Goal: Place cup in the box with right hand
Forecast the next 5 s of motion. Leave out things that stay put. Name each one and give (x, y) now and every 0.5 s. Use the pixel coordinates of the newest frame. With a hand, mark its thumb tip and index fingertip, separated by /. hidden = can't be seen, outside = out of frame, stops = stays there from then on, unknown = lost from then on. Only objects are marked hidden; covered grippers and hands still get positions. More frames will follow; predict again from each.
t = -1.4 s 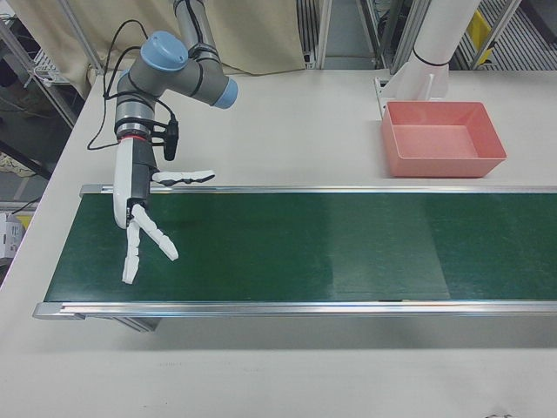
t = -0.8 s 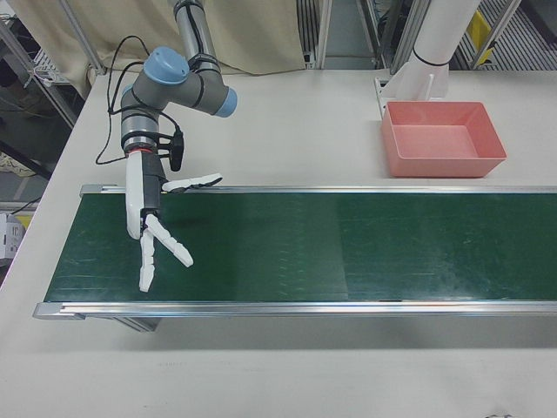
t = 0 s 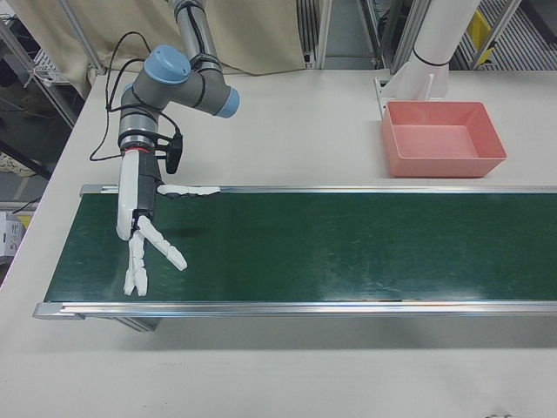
blue plastic cup: hidden hidden hidden (555, 233) (533, 232) (477, 231) (402, 231) (352, 231) (308, 232) (256, 233) (256, 205)
robot hand: (218, 190)/(184, 267) (219, 194)/(185, 268) (220, 199)/(186, 269) (221, 197)/(188, 270) (222, 194)/(189, 270) (225, 194)/(191, 272) (228, 197)/(197, 276) (232, 198)/(201, 277) (239, 202)/(211, 277) (250, 211)/(227, 276) (275, 193)/(272, 236)

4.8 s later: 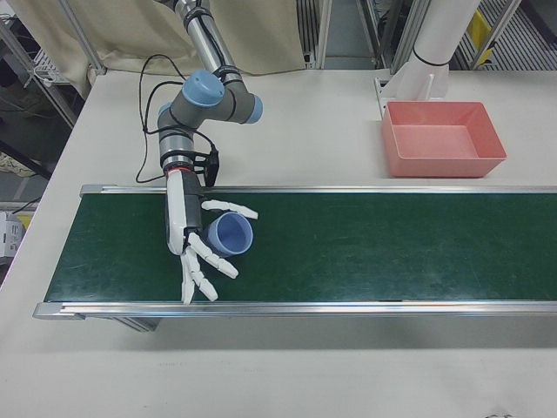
blue plastic cup: (228, 234) (286, 171) (320, 102) (367, 75) (422, 87) (437, 84) (452, 81) hidden hidden hidden (411, 132)
robot hand: (257, 216)/(236, 275) (295, 164)/(313, 191) (328, 100)/(355, 128) (373, 72)/(404, 101) (423, 79)/(456, 109) (439, 75)/(474, 104) (455, 72)/(493, 98) (453, 72)/(490, 107) (448, 73)/(485, 118) (418, 86)/(443, 142) (346, 123)/(338, 189)

